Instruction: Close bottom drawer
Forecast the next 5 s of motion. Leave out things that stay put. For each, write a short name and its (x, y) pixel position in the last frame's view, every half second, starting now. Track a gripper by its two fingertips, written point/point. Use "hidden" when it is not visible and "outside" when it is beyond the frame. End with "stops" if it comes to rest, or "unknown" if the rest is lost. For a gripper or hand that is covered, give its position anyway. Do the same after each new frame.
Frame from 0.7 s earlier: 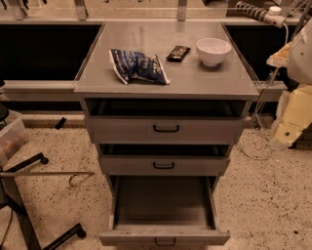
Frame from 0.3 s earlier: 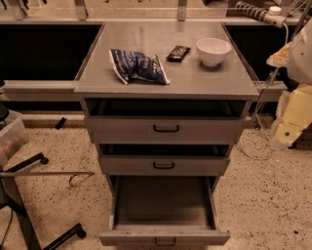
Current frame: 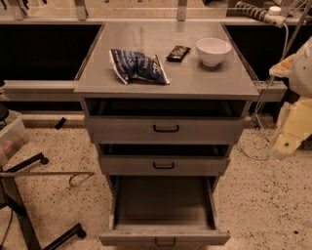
robot gripper: (270, 72)/(274, 156) (256, 115)/(250, 191) (233, 159)/(224, 227) (214, 191)/(206, 248) (212, 199)/(204, 248) (206, 216)/(197, 248) (199, 228)/(191, 248) (194, 235)/(185, 248) (191, 237)/(183, 248) (186, 240)/(177, 248) (180, 241)/(171, 248)

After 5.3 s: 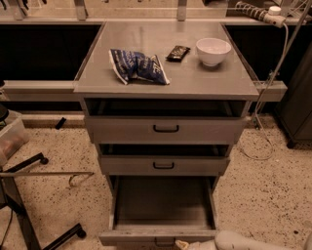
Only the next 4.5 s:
grey drawer with black handle: (164, 211) (164, 210) (163, 208) (163, 206) (163, 198) (163, 190) (163, 189) (163, 185) (163, 177) (163, 177)
robot gripper: (176, 241)/(167, 248) (175, 239)/(167, 248) (175, 235)/(166, 248) (175, 233)/(166, 248) (173, 227)/(165, 248) (172, 222)/(164, 248) (171, 216)/(164, 246) (169, 205)/(161, 238) (163, 191)/(156, 223) (163, 191)/(155, 222)

